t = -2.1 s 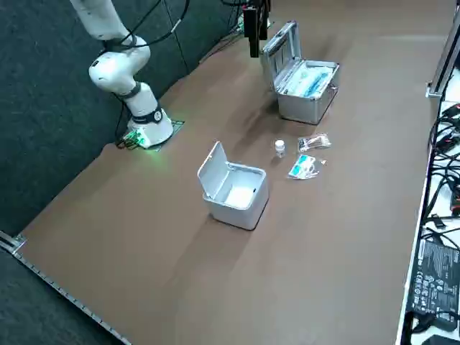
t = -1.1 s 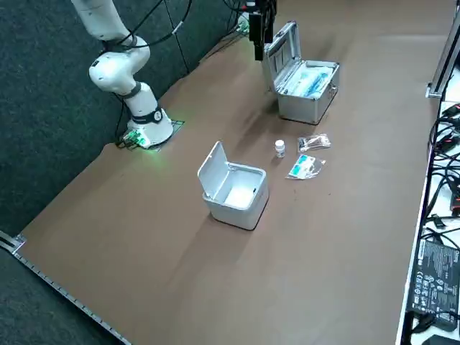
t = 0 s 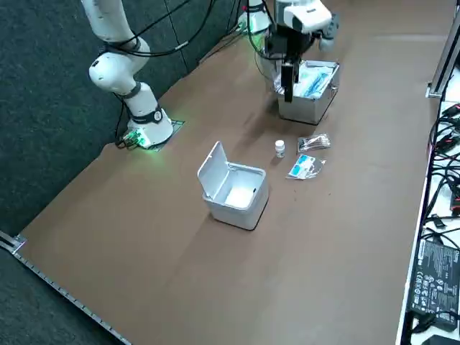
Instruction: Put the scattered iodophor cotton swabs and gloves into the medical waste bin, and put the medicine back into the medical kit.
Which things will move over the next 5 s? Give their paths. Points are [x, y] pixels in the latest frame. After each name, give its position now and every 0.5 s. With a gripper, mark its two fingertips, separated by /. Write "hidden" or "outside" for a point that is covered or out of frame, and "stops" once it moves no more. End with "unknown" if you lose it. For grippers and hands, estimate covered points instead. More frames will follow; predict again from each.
clear packet with blue label: [305, 167] [305, 167] [305, 167] [305, 167] [305, 167] [304, 167] [303, 167] [304, 167] [305, 158] [307, 143] [297, 142]
black robot gripper: [288, 101]/[295, 83] [298, 126]/[304, 112] [305, 151]/[312, 140] [306, 171]/[313, 161] [302, 180]/[309, 170] [299, 182]/[306, 172] [296, 185]/[304, 175] [298, 182]/[301, 177] [297, 169]/[300, 166] [296, 151]/[298, 148] [283, 148]/[286, 145]

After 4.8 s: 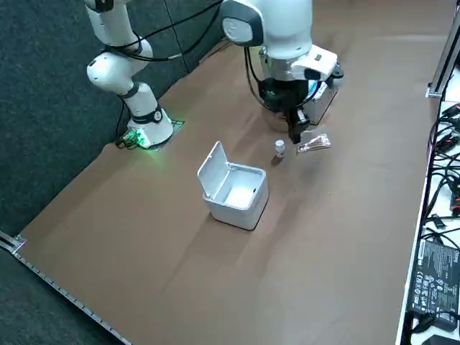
clear packet with blue label: [308, 135] [285, 148] [262, 162] [252, 175] [243, 188] [241, 192] [240, 194] stops
black robot gripper: [295, 142]/[298, 139] [271, 153]/[273, 151] [247, 165]/[249, 162] [242, 175]/[244, 171] [236, 184]/[239, 181] [255, 172]/[259, 167] [279, 156]/[284, 149] [303, 139]/[310, 130] [306, 141]/[313, 131] [306, 146]/[313, 136] [305, 151]/[312, 141]

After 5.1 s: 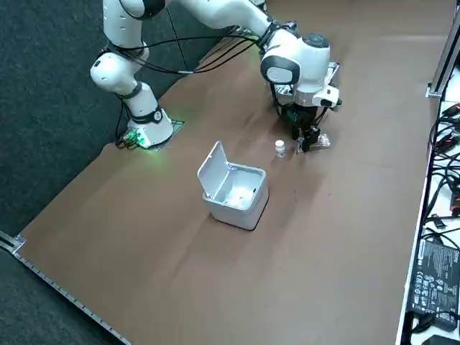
clear bag of brown cotton swabs: [314, 142] [314, 142] [315, 142] [316, 142] [320, 142] [325, 142] [312, 145] [282, 150] [252, 159] [238, 173] [238, 191]
black robot gripper: [305, 152]/[312, 142] [303, 152]/[308, 145] [301, 152]/[305, 147] [300, 151]/[303, 148] [305, 144]/[308, 140] [310, 136]/[312, 133] [297, 134]/[300, 131] [267, 138]/[269, 135] [239, 146]/[241, 142] [228, 154]/[232, 149] [233, 161]/[239, 153]

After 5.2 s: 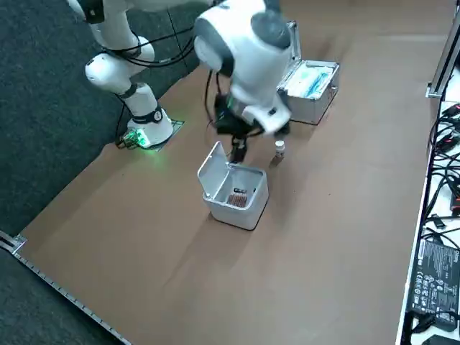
small white medicine bottle: [280, 149] [280, 149] [280, 149] [280, 149] [280, 149] [280, 149] [280, 149] [284, 141] [296, 119] [307, 96] [315, 80]
black robot gripper: [234, 163]/[241, 155] [263, 146]/[270, 138] [281, 137]/[288, 129] [279, 143]/[286, 134] [278, 149]/[284, 139] [277, 153]/[282, 143] [278, 153]/[282, 145] [283, 145]/[286, 138] [294, 121]/[298, 115] [306, 97]/[309, 91] [314, 80]/[317, 75]

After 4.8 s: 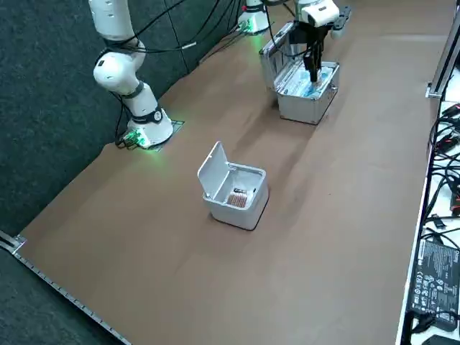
black robot gripper: [314, 81]/[317, 75] [315, 79]/[318, 73] [315, 77]/[318, 71] [316, 77]/[319, 71] [318, 81]/[321, 75] [319, 84]/[323, 77] [316, 81]/[322, 71] [313, 78]/[321, 64] [303, 73]/[312, 57] [278, 63]/[288, 47] [257, 55]/[269, 38]

